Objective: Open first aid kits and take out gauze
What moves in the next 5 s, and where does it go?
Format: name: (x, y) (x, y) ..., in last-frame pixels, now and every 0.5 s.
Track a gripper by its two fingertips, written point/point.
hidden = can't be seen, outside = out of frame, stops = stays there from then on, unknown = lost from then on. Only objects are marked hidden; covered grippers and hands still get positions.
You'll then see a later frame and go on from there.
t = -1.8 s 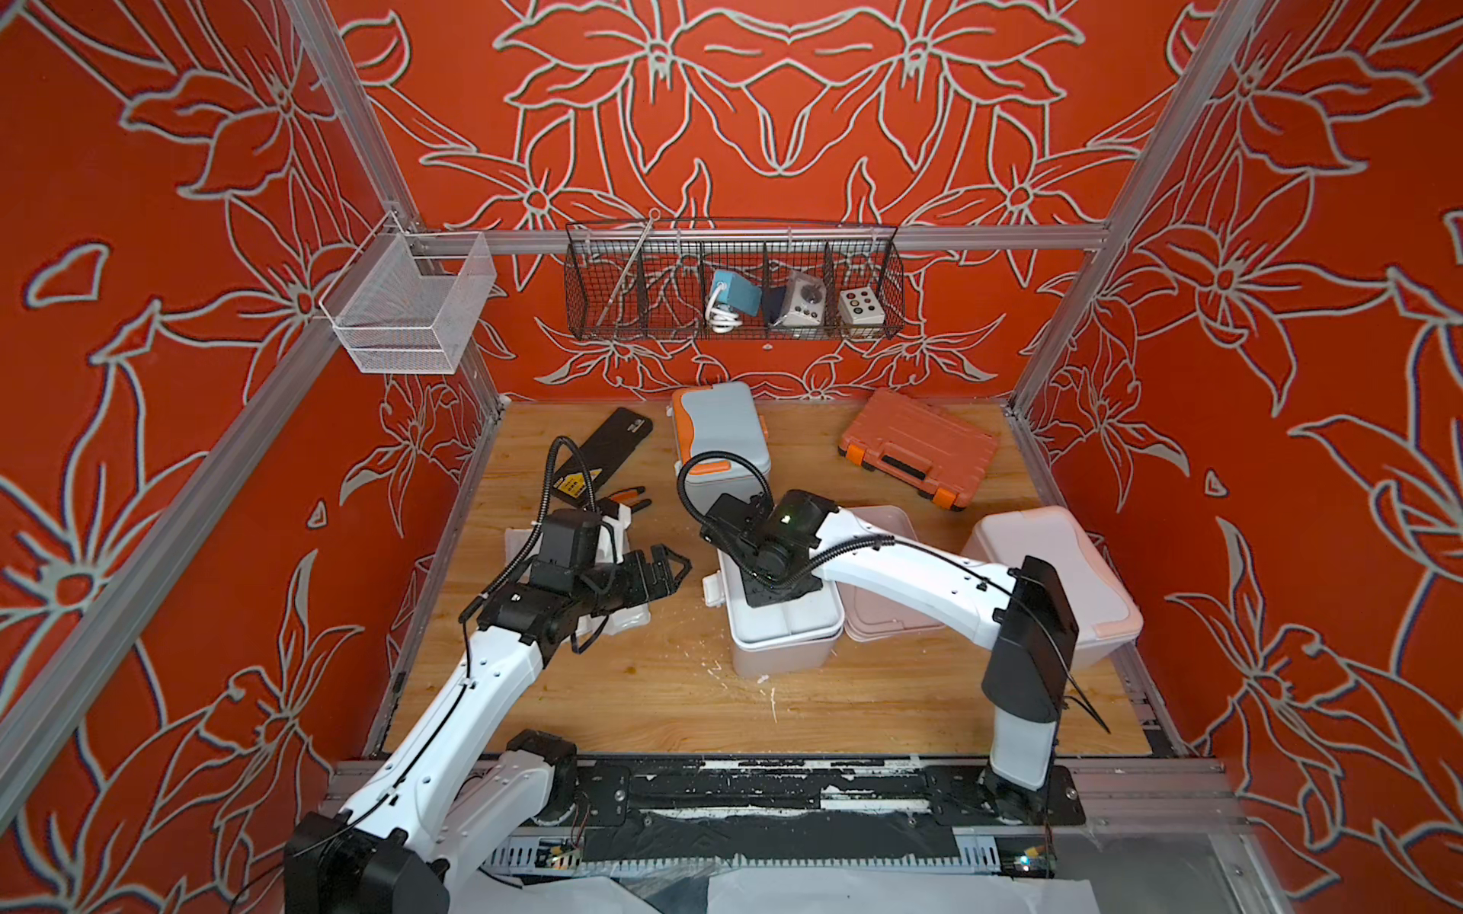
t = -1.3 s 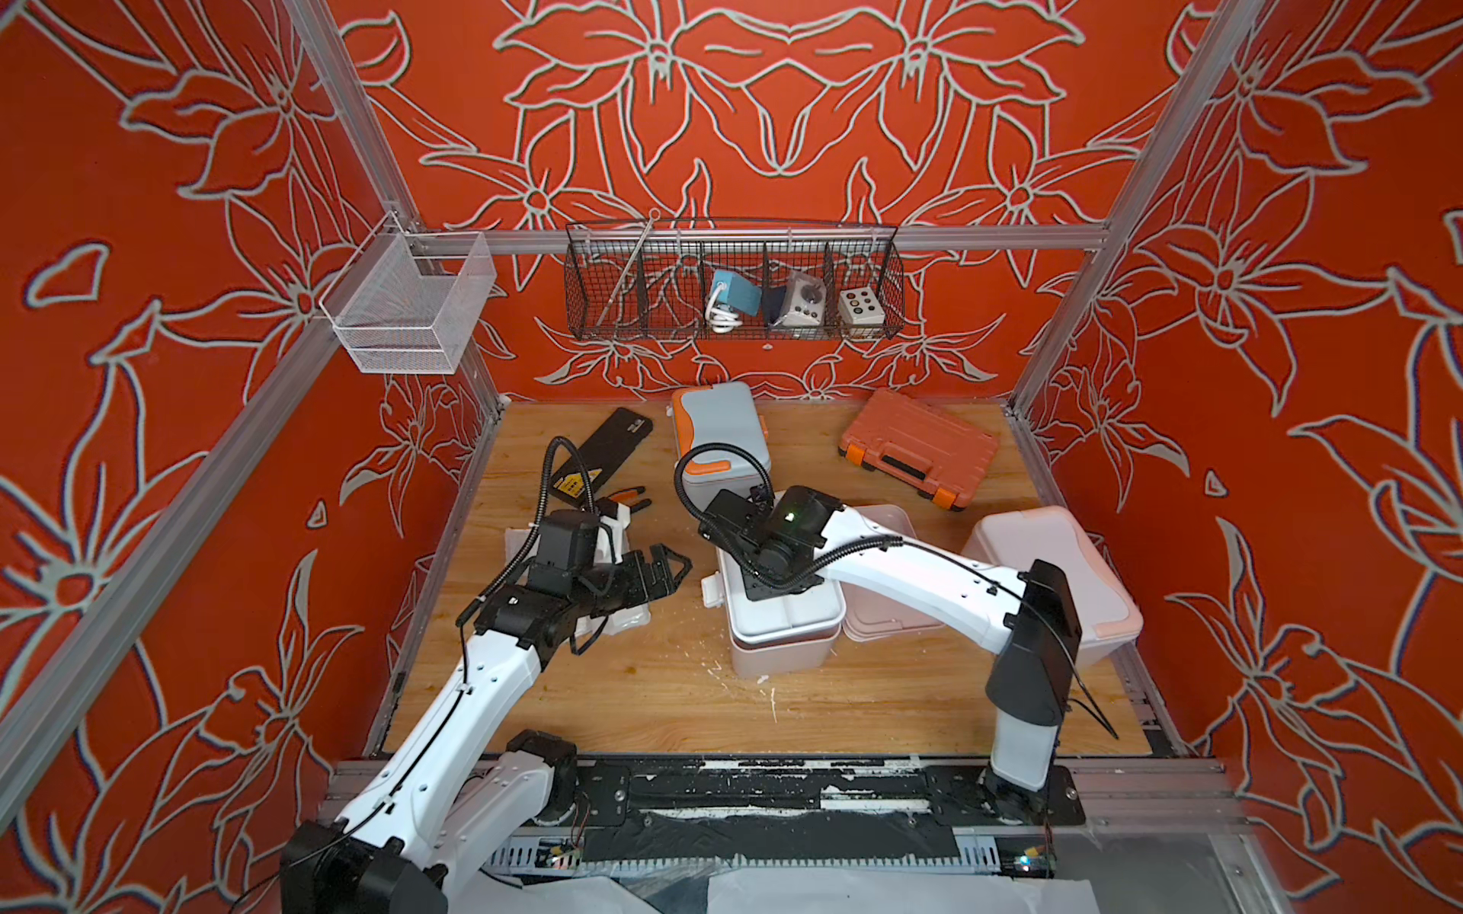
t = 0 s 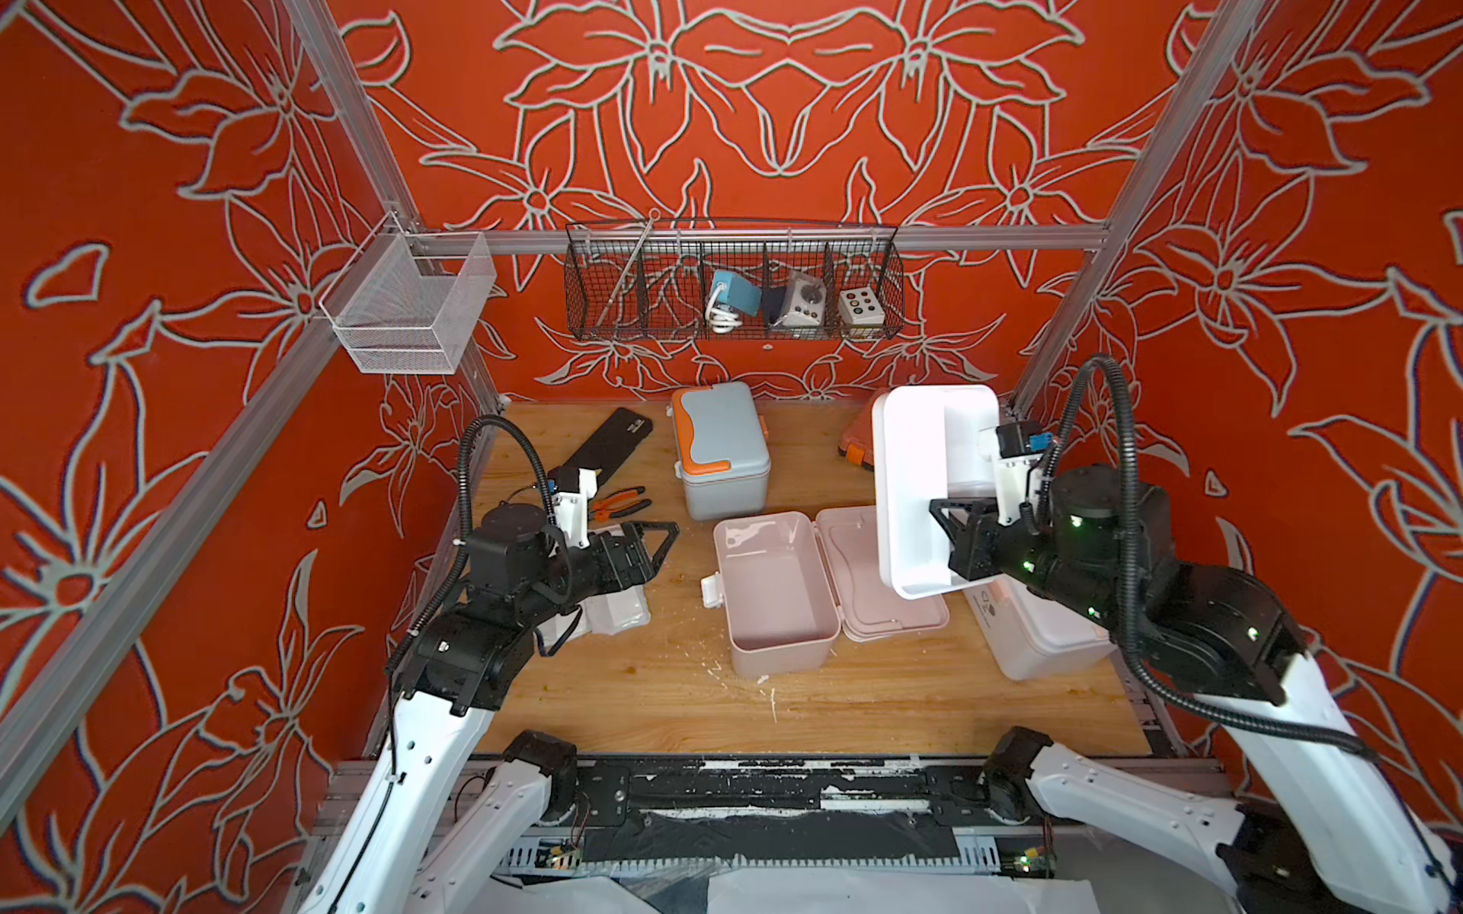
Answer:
white divided tray: (937, 489) (867, 519) (796, 549) (781, 567) (779, 579) stops
robot's left gripper: (633, 540)/(677, 528) (654, 571)/(693, 556) (657, 592)/(695, 577) stops
robot's right gripper: (930, 503)/(932, 502) (853, 532)/(855, 531) (792, 563)/(795, 563) (774, 584)/(776, 583) (780, 587)/(782, 587) (776, 590)/(778, 590) (774, 587)/(776, 587) (771, 583)/(773, 583) (769, 590)/(771, 590) (750, 590)/(800, 580) (771, 553)/(815, 545)

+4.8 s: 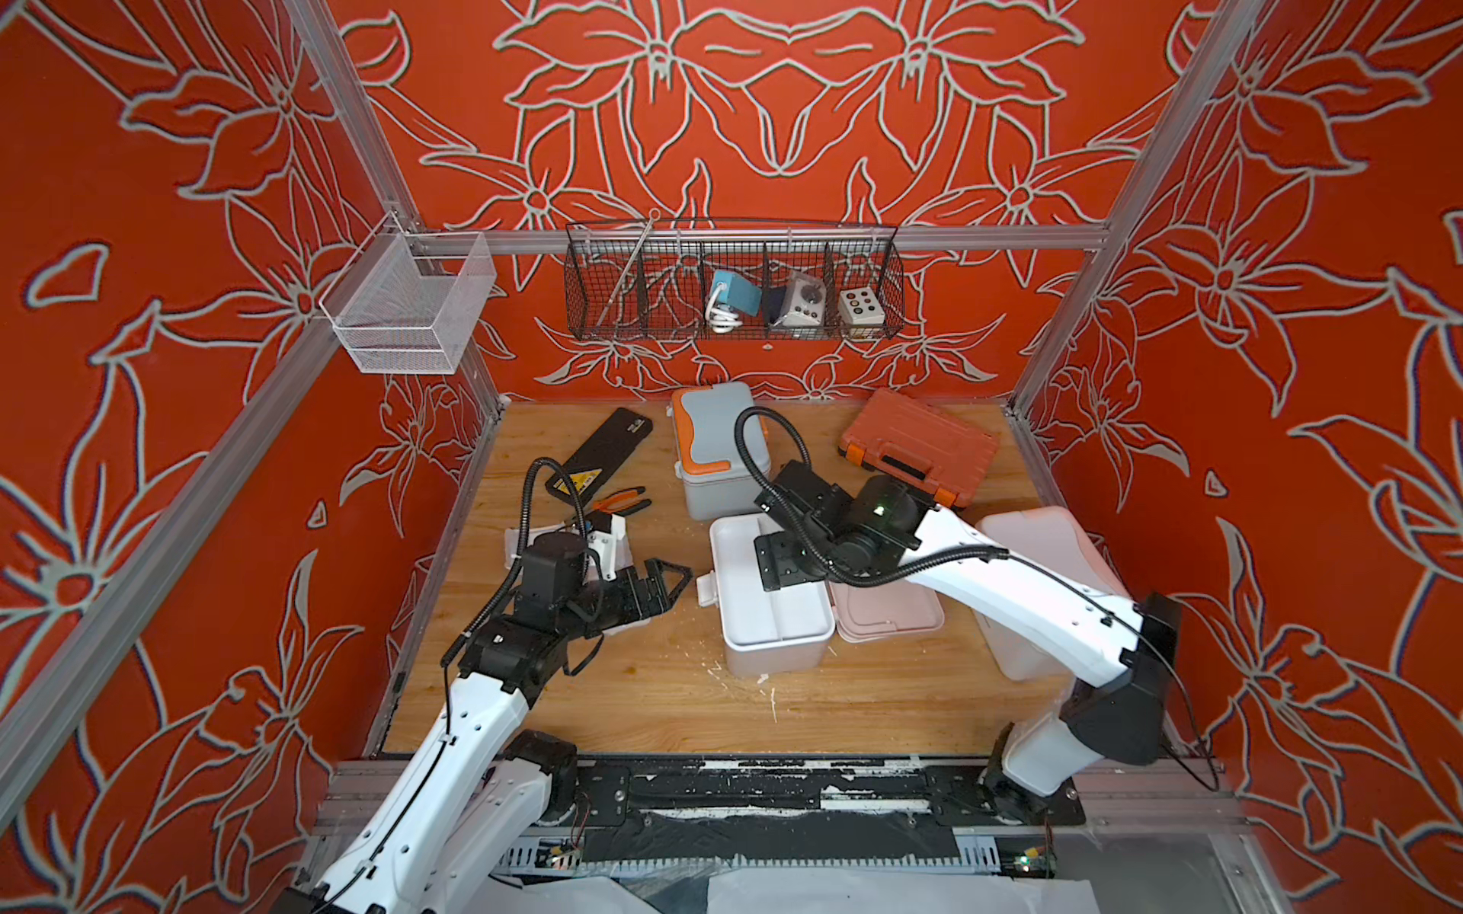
pink first aid box with hinged lid: (821, 587) (821, 587) (821, 587) (821, 587) (817, 585) (811, 578) (795, 577) (779, 576) (772, 580) (767, 590) (766, 592)
robot's left gripper: (649, 589)/(691, 574) (664, 591)/(707, 578) (680, 591)/(728, 583) (695, 603)/(740, 595) (701, 609)/(744, 600) (698, 612)/(742, 603) (701, 610)/(744, 600) (698, 607)/(741, 598) (669, 591)/(715, 581) (653, 584)/(698, 571) (657, 599)/(691, 578)
robot's right gripper: (764, 566)/(820, 556) (796, 543)/(844, 538) (906, 527)/(957, 550) (879, 534)/(915, 562) (870, 534)/(900, 562) (874, 510)/(896, 539) (870, 496)/(887, 524) (821, 514)/(839, 532) (783, 542)/(807, 555) (756, 563)/(786, 570) (738, 589)/(755, 583)

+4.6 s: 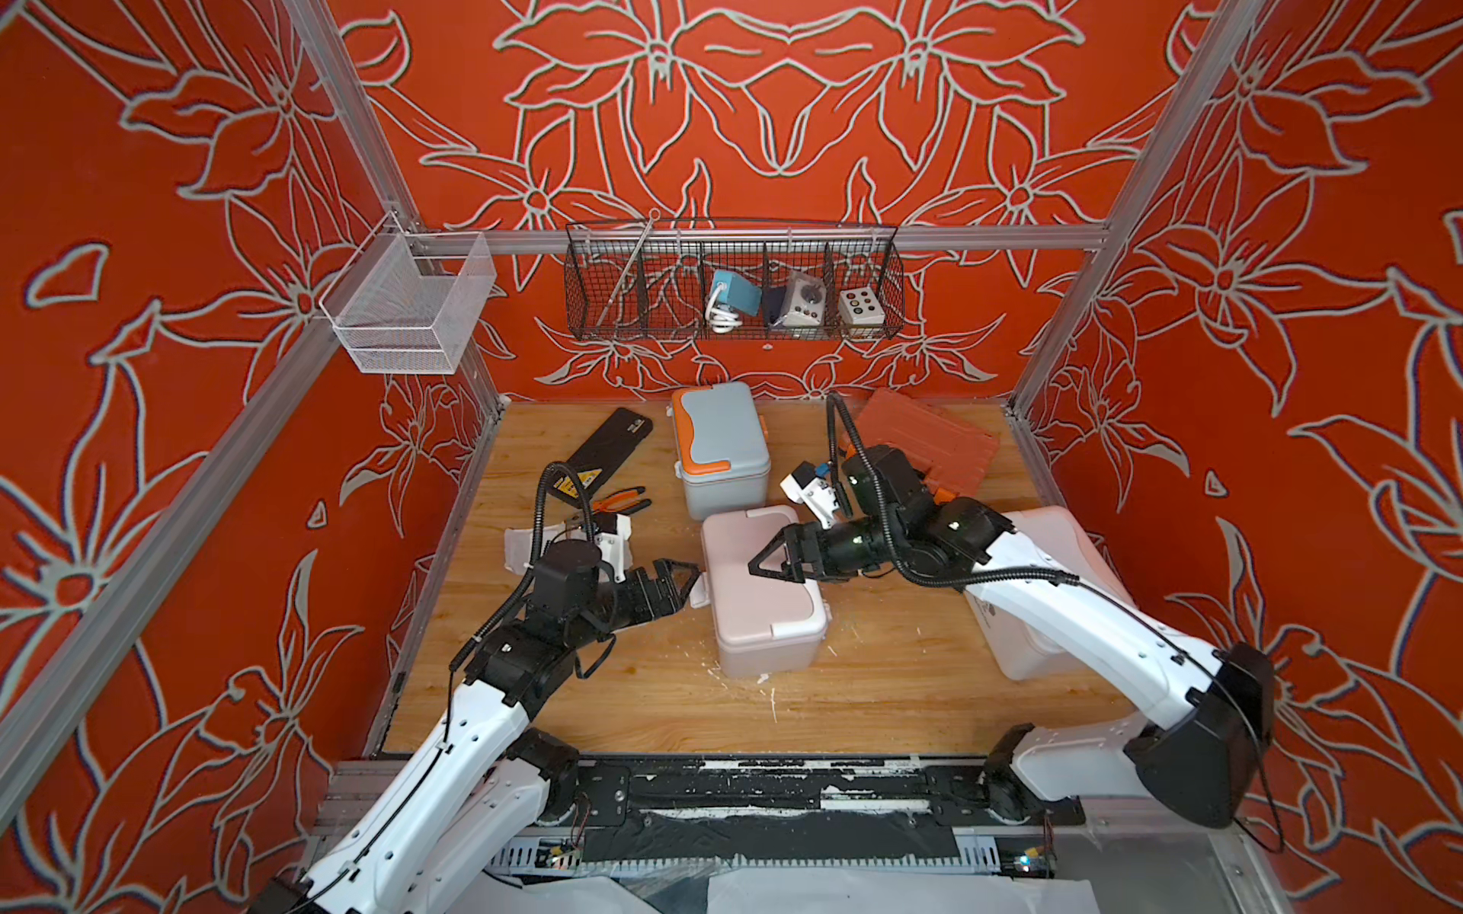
robot's left gripper: (654, 584)/(697, 570) (661, 602)/(691, 579) (675, 604)/(698, 581) (697, 599)/(716, 580) (712, 595)/(726, 576) (709, 593)/(722, 572) (701, 591)/(710, 568) (698, 589)/(707, 568) (686, 572)/(699, 560) (708, 567)/(715, 564) (704, 572)/(713, 569)
robot's right gripper: (750, 570)/(781, 571) (734, 586)/(751, 579) (741, 584)/(759, 575) (746, 582)/(764, 573) (745, 584)/(763, 575) (744, 584)/(761, 576) (744, 584)/(761, 576) (743, 585)/(760, 576) (752, 589)/(770, 581) stops

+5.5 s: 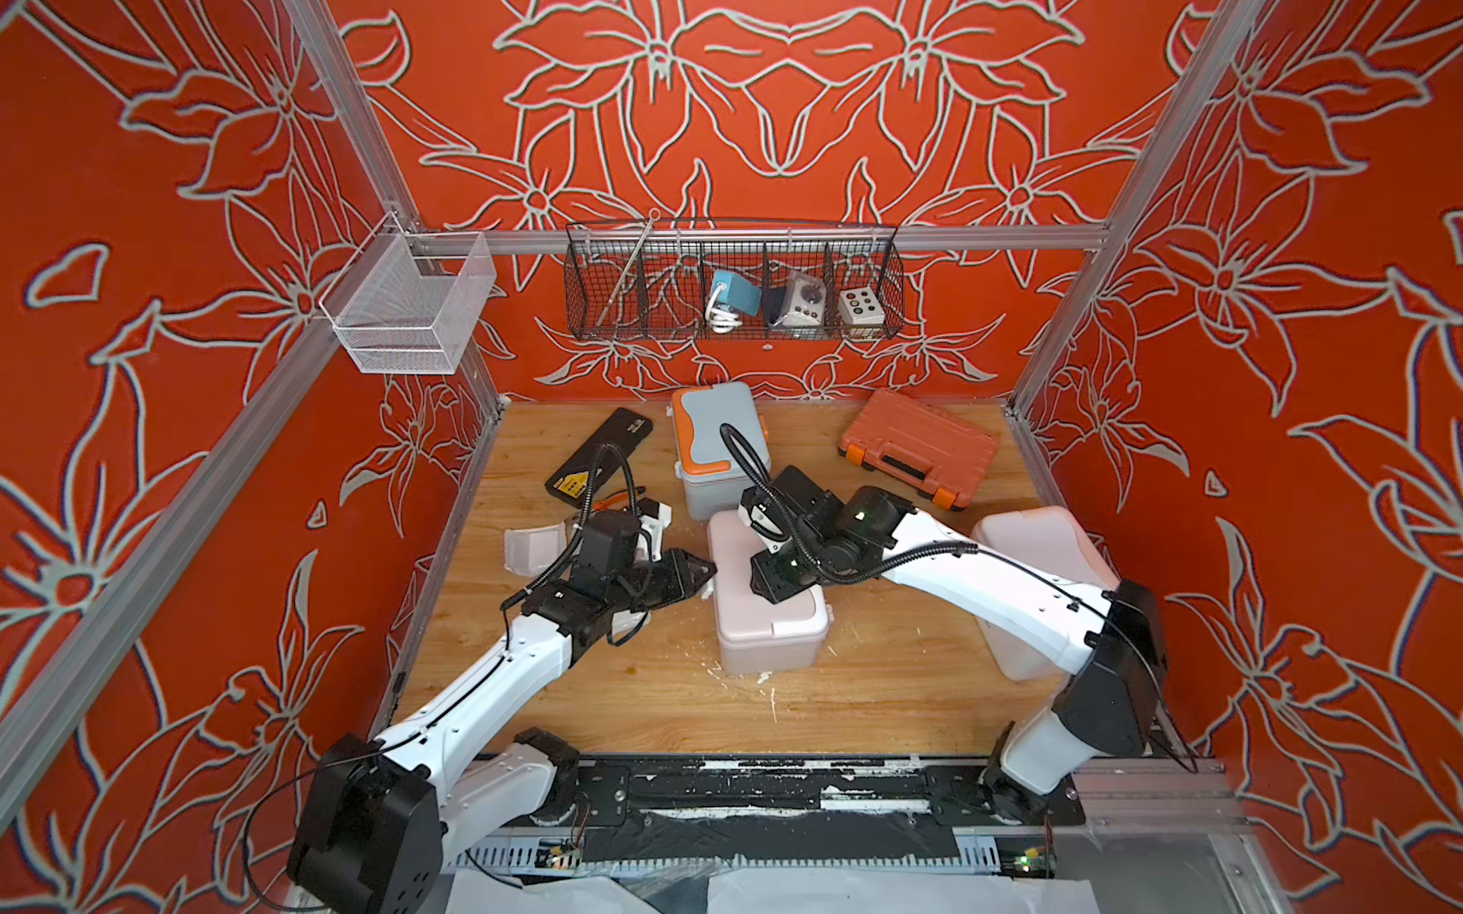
pink first aid box with hinged lid: (768, 590) (769, 590) (773, 590) (773, 590) (775, 589) (804, 581) (842, 567) (851, 556) (847, 548) (837, 508) (825, 469)
robot's left gripper: (705, 574)/(716, 569) (708, 578)/(722, 571) (709, 585)/(730, 575) (693, 594)/(729, 579) (719, 610)/(758, 600) (750, 602)/(791, 594) (801, 569)/(843, 561) (761, 544)/(805, 535) (691, 531)/(735, 517) (677, 539)/(720, 524) (671, 539)/(715, 523)
robot's right gripper: (752, 590)/(770, 581) (749, 589)/(767, 580) (750, 587)/(771, 577) (779, 584)/(829, 558) (845, 566)/(904, 552) (850, 570)/(908, 560) (858, 579)/(916, 569) (865, 640)/(913, 633) (831, 615)/(879, 617) (816, 554)/(862, 557) (802, 515)/(846, 518)

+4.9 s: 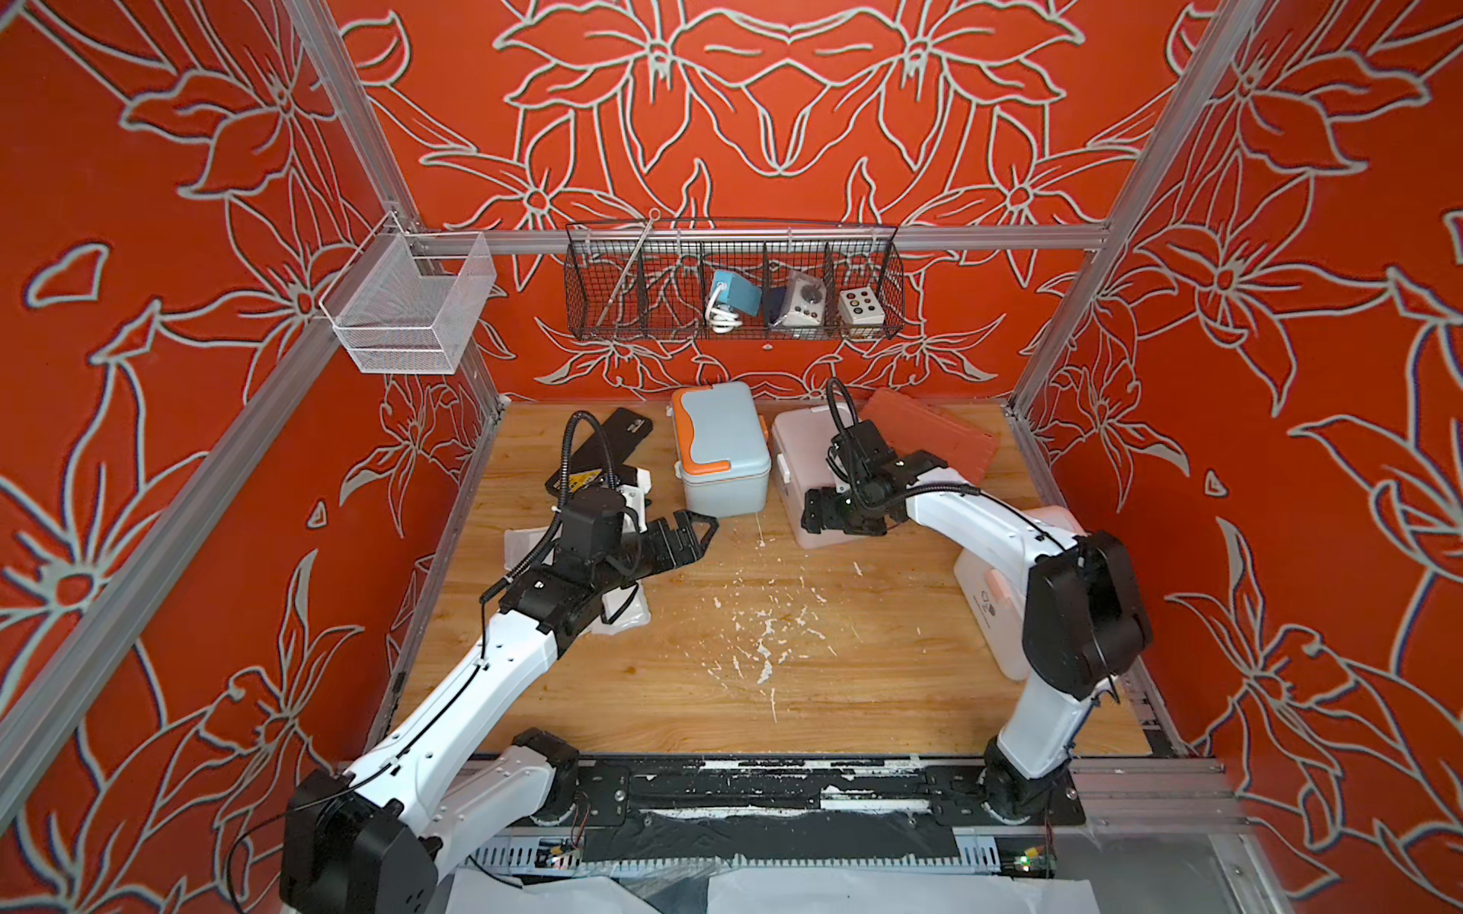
pink first aid box with hinged lid: (827, 475) (816, 446) stops
light blue first aid box with orange handle: (720, 450) (720, 450) (720, 450) (720, 450) (720, 450) (717, 452) (728, 472) (743, 498) (745, 496) (744, 503) (752, 528)
robot's left gripper: (672, 539)/(715, 523) (670, 539)/(714, 523) (653, 497)/(698, 478) (637, 450)/(680, 427) (659, 461)/(697, 437) (674, 462)/(708, 439) (687, 482)/(722, 461) (716, 552)/(755, 537) (716, 570)/(760, 558) (677, 505)/(719, 485) (698, 499)/(734, 479)
robot's right gripper: (805, 521)/(849, 524) (791, 490)/(834, 493) (803, 489)/(848, 492) (780, 440)/(820, 444) (755, 437)/(788, 443) (731, 453)/(764, 457) (737, 474)/(771, 476) (772, 550)/(807, 549) (805, 574)/(846, 569) (775, 496)/(816, 495) (754, 496)/(787, 498)

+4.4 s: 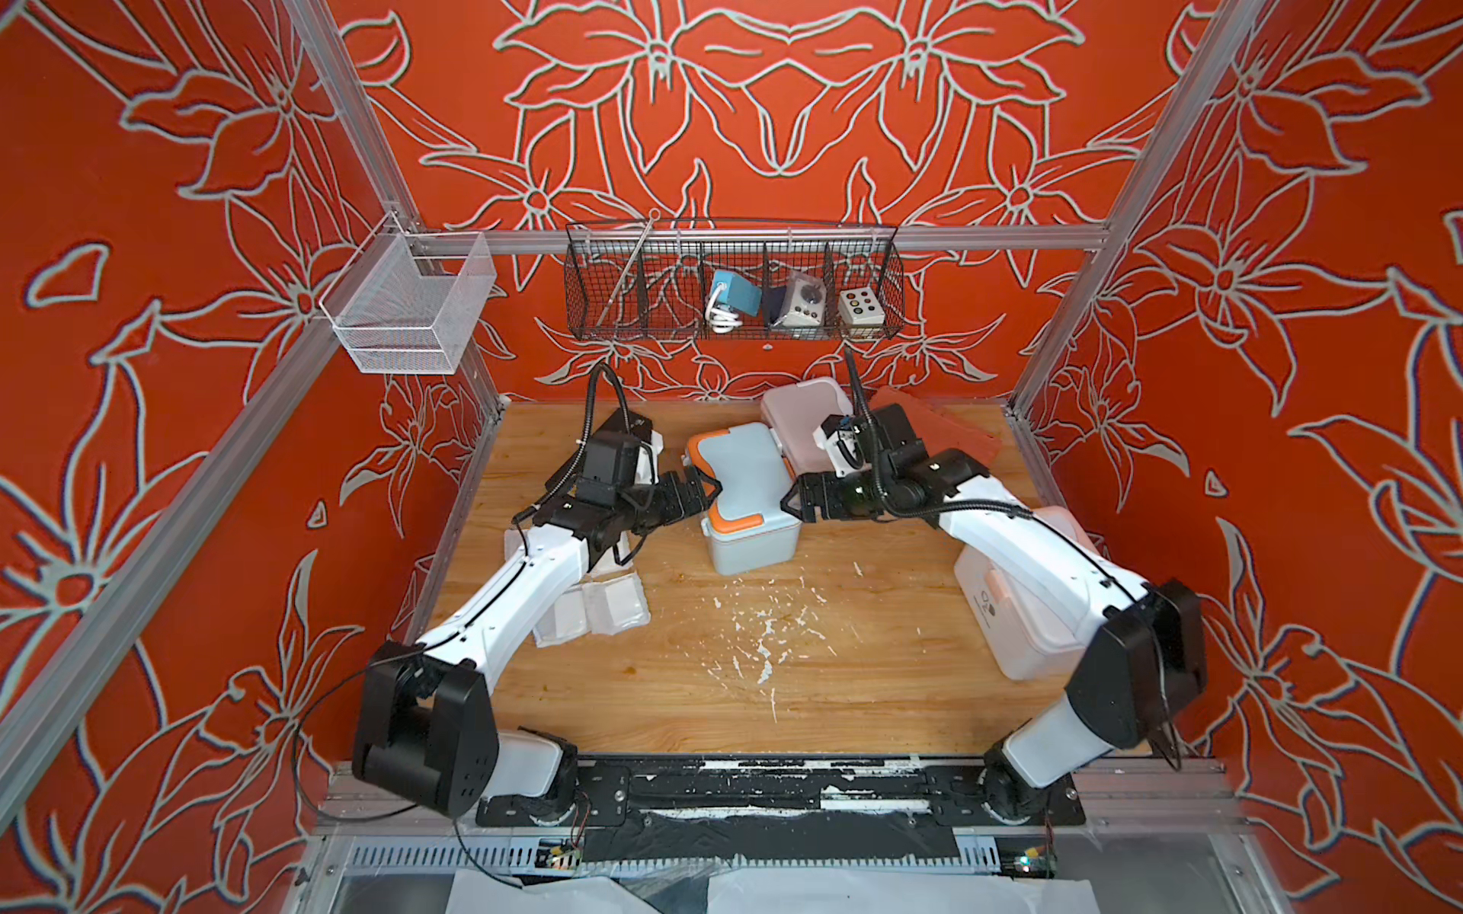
light blue first aid box with orange handle: (743, 498) (751, 523) (759, 547) (770, 565) (783, 570) (791, 571) (786, 574) (790, 585) (793, 589) stops
robot's left gripper: (678, 506)/(721, 487) (690, 498)/(726, 476) (703, 527)/(741, 510) (728, 561)/(768, 550) (754, 533)/(792, 523) (688, 539)/(730, 527) (730, 614)/(772, 604) (724, 551)/(765, 535) (694, 574)/(735, 561) (722, 609)/(765, 598) (755, 572)/(797, 562)
robot's right gripper: (783, 504)/(825, 503) (756, 494)/(790, 495) (757, 531)/(790, 532) (786, 593)/(829, 588) (780, 615)/(822, 609) (830, 525)/(877, 526) (809, 526)/(847, 529) (832, 615)/(869, 613) (830, 556)/(877, 550) (811, 549)/(856, 542) (838, 602)/(882, 595)

